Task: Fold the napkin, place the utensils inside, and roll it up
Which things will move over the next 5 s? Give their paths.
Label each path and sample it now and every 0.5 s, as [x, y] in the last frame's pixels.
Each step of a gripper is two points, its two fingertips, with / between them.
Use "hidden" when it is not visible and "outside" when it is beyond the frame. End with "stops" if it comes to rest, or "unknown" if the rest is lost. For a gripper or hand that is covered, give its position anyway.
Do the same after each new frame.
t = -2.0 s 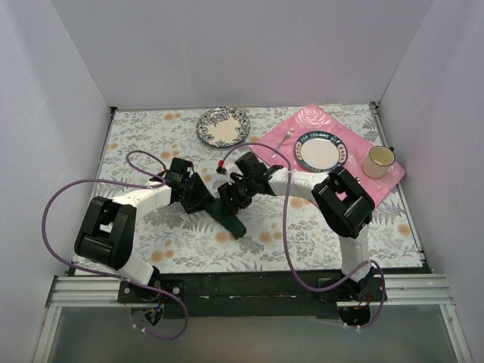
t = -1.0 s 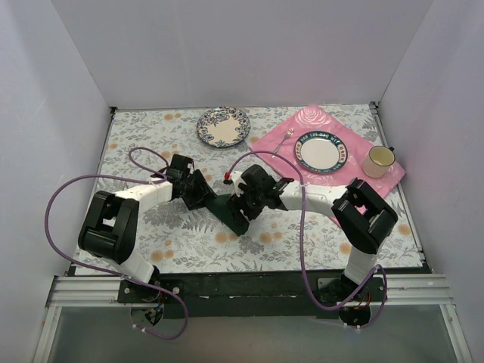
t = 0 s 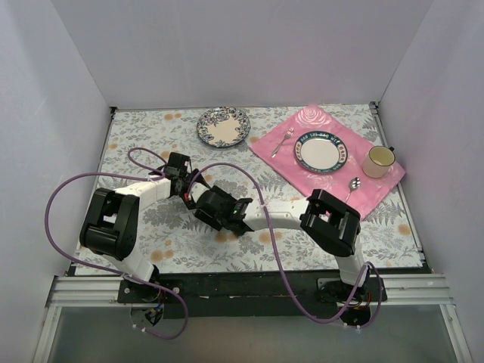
dark green rolled napkin: [219, 210] [219, 210] [219, 209] [220, 212] [217, 217] [213, 220] [212, 221] [212, 221] [214, 217] stops
robot's left gripper: [204, 205]/[215, 197] [203, 205]/[214, 195] [189, 208]/[205, 195] [198, 211]/[212, 200] [201, 207]/[207, 203] [201, 206]/[206, 203] [201, 207]/[205, 203] [201, 207]/[205, 204] [197, 209]/[207, 201] [189, 206]/[205, 196] [200, 202]/[213, 192]
robot's right gripper: [216, 217]/[226, 202] [220, 211]/[223, 206] [217, 210]/[219, 208] [216, 217]/[218, 217] [215, 217]/[219, 217] [216, 222]/[230, 209] [203, 224]/[217, 208] [208, 233]/[219, 218] [215, 225]/[218, 221] [217, 220]/[219, 219] [217, 222]/[219, 222]

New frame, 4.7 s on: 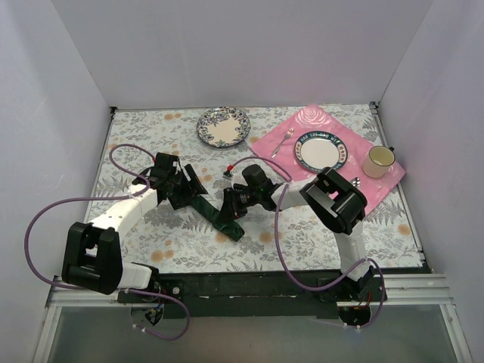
robot's left gripper: [191, 203]/[207, 192] [206, 204]/[217, 194] [208, 203]/[219, 194] [209, 203]/[221, 193] [209, 198]/[220, 188] [200, 187]/[213, 176] [180, 198]/[192, 184] [177, 201]/[190, 188] [177, 203]/[190, 189] [180, 202]/[192, 188] [181, 193]/[193, 180]
robot's right gripper: [216, 221]/[218, 221] [218, 221]/[220, 222] [221, 217]/[229, 214] [224, 222]/[233, 214] [230, 223]/[240, 214] [223, 217]/[235, 204] [207, 223]/[219, 206] [214, 220]/[221, 208] [217, 214]/[220, 209] [217, 210]/[219, 207] [216, 209]/[219, 208]

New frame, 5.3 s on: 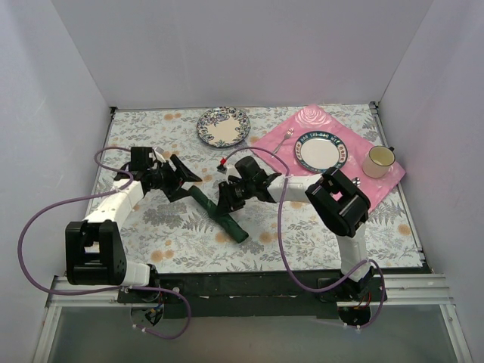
robot's left gripper: [190, 192]/[201, 179] [195, 188]/[204, 175] [198, 196]/[206, 183] [203, 199]/[210, 186] [200, 204]/[208, 192] [201, 192]/[209, 180] [212, 203]/[219, 191] [211, 211]/[220, 198] [211, 207]/[220, 194] [200, 195]/[212, 182] [193, 215]/[205, 203]
robot's right gripper: [215, 214]/[217, 214] [217, 213]/[219, 213] [211, 215]/[213, 214] [213, 217]/[217, 214] [212, 218]/[218, 214] [210, 220]/[220, 213] [212, 222]/[223, 214] [212, 218]/[221, 210] [223, 230]/[227, 227] [219, 221]/[227, 214] [219, 208]/[231, 197]

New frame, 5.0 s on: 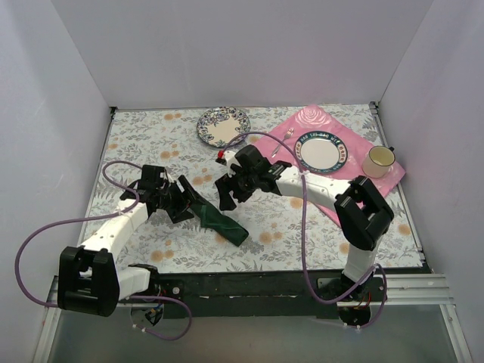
dark green rolled napkin: [219, 220] [219, 220] [219, 220] [219, 220] [219, 220] [222, 220] [240, 220] [266, 214] [275, 213] stops
robot's left gripper: [193, 215]/[206, 203] [192, 220]/[203, 209] [195, 225]/[207, 213] [199, 220]/[209, 211] [201, 217]/[208, 210] [208, 216]/[212, 213] [231, 213]/[235, 211] [258, 206]/[262, 204] [258, 206]/[267, 199] [266, 190]/[272, 187] [270, 200]/[275, 197]
robot's right gripper: [220, 208]/[232, 197] [217, 213]/[227, 203] [229, 196]/[241, 188] [233, 193]/[244, 185] [234, 194]/[246, 186] [237, 187]/[249, 179] [248, 180]/[262, 172] [267, 201]/[281, 194] [275, 220]/[283, 217] [278, 224]/[281, 222] [283, 233]/[286, 232]

